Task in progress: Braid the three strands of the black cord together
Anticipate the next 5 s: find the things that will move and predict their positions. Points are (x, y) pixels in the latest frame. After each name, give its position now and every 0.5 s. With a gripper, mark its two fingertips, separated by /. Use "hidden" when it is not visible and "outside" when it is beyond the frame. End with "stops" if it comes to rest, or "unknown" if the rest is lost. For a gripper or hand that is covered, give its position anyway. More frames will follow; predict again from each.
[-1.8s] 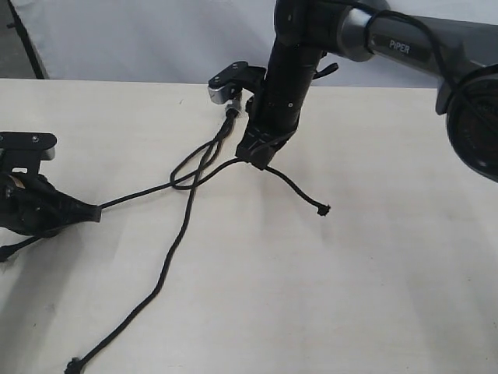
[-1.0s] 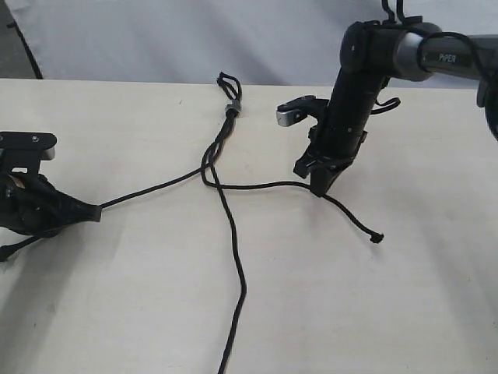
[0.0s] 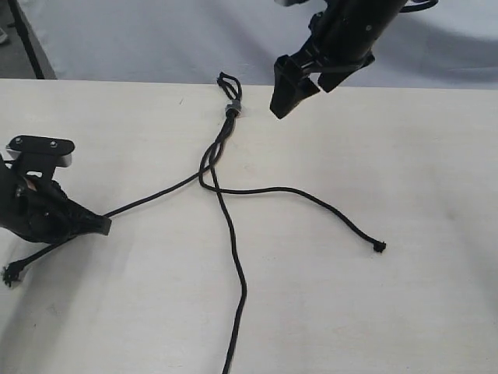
black three-strand cord: (217, 190) (207, 200) (203, 204) (203, 204) (203, 204) (203, 204) (202, 204) (199, 206) (189, 206) (200, 208) (221, 212)
robot's left gripper: (81, 241)/(82, 242) (87, 267)/(88, 268) (87, 252)/(87, 252) (213, 254)/(213, 255) (250, 279)/(275, 298) (251, 295)/(271, 320) (213, 279)/(248, 305) (236, 305)/(238, 306) (117, 222)/(118, 223) (110, 248)/(111, 249) (217, 317)/(218, 318)
robot's right gripper: (276, 109)/(322, 87) (295, 130)/(349, 100) (341, 145)/(412, 116) (353, 160)/(427, 136) (369, 165)/(446, 144) (370, 164)/(447, 143) (370, 162)/(447, 144) (370, 162)/(447, 144) stops

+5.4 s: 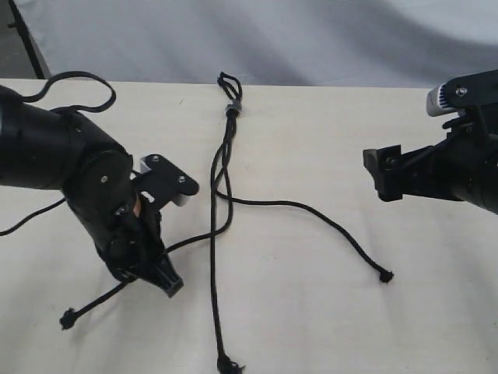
black three-strand cord: (223, 213) (199, 212) (199, 212) (199, 212) (199, 212) (200, 212) (201, 212) (203, 212) (204, 212) (209, 212) (208, 212)
robot's left gripper: (150, 270)/(151, 271) (107, 276)/(108, 277) stops
robot's right gripper: (371, 158)/(449, 142) (368, 165)/(446, 148) (292, 213)/(352, 182) (178, 318)/(219, 279) (122, 372)/(161, 321) (149, 355)/(149, 354) outside outside outside outside outside

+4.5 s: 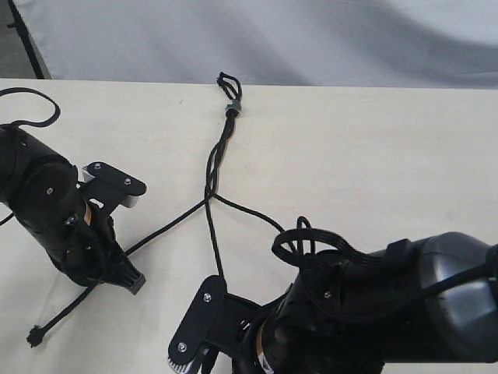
black three-strand cord: (209, 212) (208, 212) (207, 213) (206, 213) (207, 213) (207, 213) (204, 213) stops
robot's left gripper: (105, 277)/(107, 278) (105, 277)/(107, 278) (105, 278)/(106, 279) (104, 278)/(106, 279) (104, 278)/(106, 279) (102, 280)/(104, 281) (97, 285)/(98, 286) stops
robot's right gripper: outside outside outside/(256, 363) (232, 245)/(267, 208) (255, 261)/(287, 233) (273, 257)/(275, 255) (283, 257)/(284, 256) (313, 240)/(315, 239) (225, 276)/(262, 239) outside/(161, 328) outside/(160, 372)

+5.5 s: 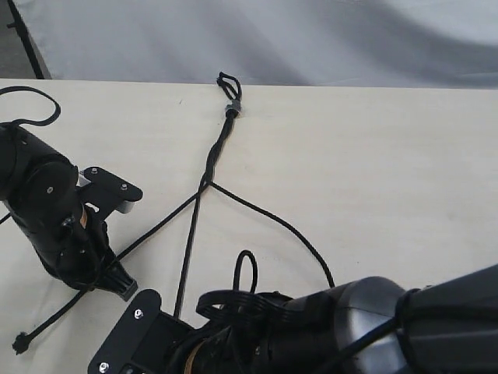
robot's left gripper: (95, 287)/(96, 288) (95, 287)/(96, 288) (94, 288)/(96, 289) (94, 283)/(102, 289) (83, 254)/(117, 276) (5, 191)/(51, 197) stops
robot's right gripper: outside outside outside (265, 293)/(265, 293) (237, 304)/(279, 270) (155, 346)/(197, 305) (146, 358)/(184, 317) (191, 317)/(192, 315) (259, 218)/(260, 216) (299, 200)/(300, 199) (312, 233)/(313, 232)

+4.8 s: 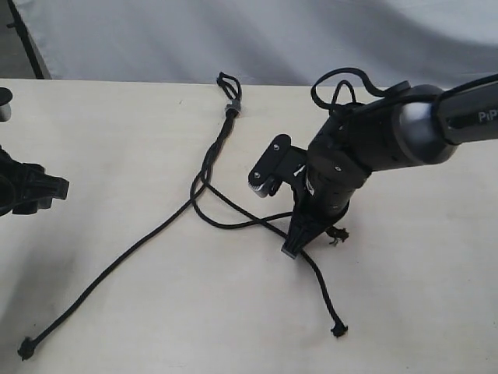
black three-strand cord: (210, 215) (204, 220) (198, 226) (201, 223) (204, 221) (204, 221) (206, 222) (212, 224) (221, 220) (226, 216) (222, 218)
robot's left gripper: (6, 193)/(52, 199) (6, 193)/(52, 199) (6, 193)/(52, 199) (11, 196)/(56, 201) (76, 224)/(116, 237) (197, 320)/(228, 360) (215, 366)/(216, 368) outside stops
robot's right gripper: (311, 222)/(312, 221) (309, 243)/(310, 242) (241, 322)/(242, 320) (293, 236)/(294, 235) (297, 245)/(298, 244) (297, 244)/(298, 243) (297, 244)/(298, 243) (301, 253)/(302, 252) (319, 236)/(320, 234) (346, 215)/(347, 214) (339, 230)/(349, 224)

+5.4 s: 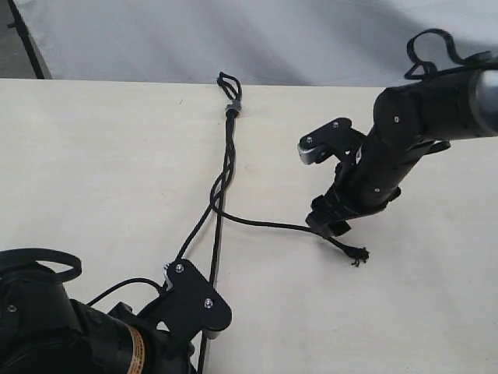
robot's left gripper: outside outside (133, 294)/(164, 325) (154, 306)/(166, 316) (192, 321)/(204, 335) (198, 340)/outside (214, 363)/(220, 371) (160, 288)/(161, 290) (106, 288)/(107, 289) (123, 299)/(124, 300) (132, 297)/(133, 298)
robot's right gripper: (323, 235)/(358, 211) (317, 178)/(358, 155) (317, 178)/(358, 155) (317, 177)/(358, 154) (317, 177)/(357, 154) (317, 177)/(357, 154) (317, 177)/(358, 154) (317, 177)/(358, 154) (317, 178)/(358, 155) (315, 181)/(356, 160) (313, 181)/(355, 160)

